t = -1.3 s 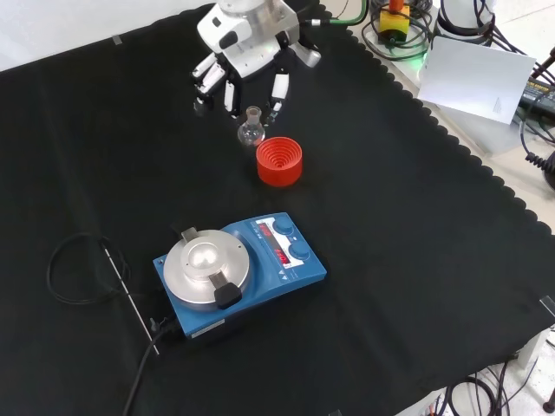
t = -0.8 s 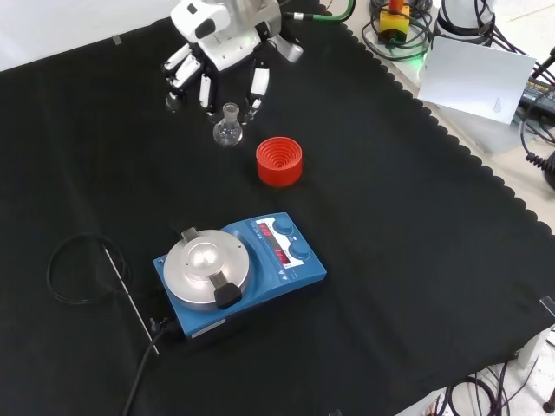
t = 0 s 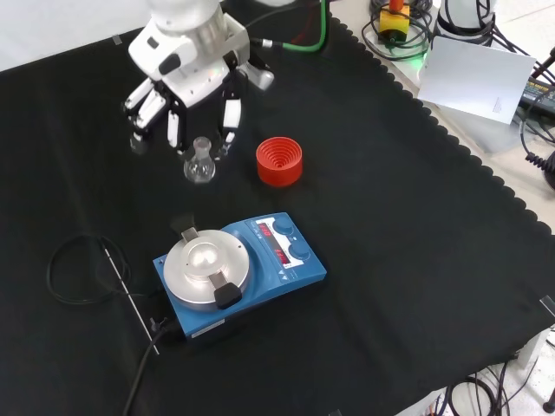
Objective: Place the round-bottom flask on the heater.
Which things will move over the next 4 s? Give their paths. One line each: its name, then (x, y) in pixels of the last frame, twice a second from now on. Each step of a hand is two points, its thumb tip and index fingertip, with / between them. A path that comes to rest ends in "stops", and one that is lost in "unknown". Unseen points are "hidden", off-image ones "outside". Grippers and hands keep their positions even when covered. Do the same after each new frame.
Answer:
clear round-bottom flask: (199, 163) (209, 201) (214, 222) (206, 233) (203, 239) (203, 244) (204, 247) stops
five-fingered robot hand: (217, 158)/(186, 156) (226, 194)/(196, 196) (230, 214)/(200, 219) (223, 225)/(193, 231) (218, 229)/(190, 237) (217, 232)/(191, 240) (217, 237)/(193, 244) (219, 237)/(192, 247) (227, 234)/(168, 250)

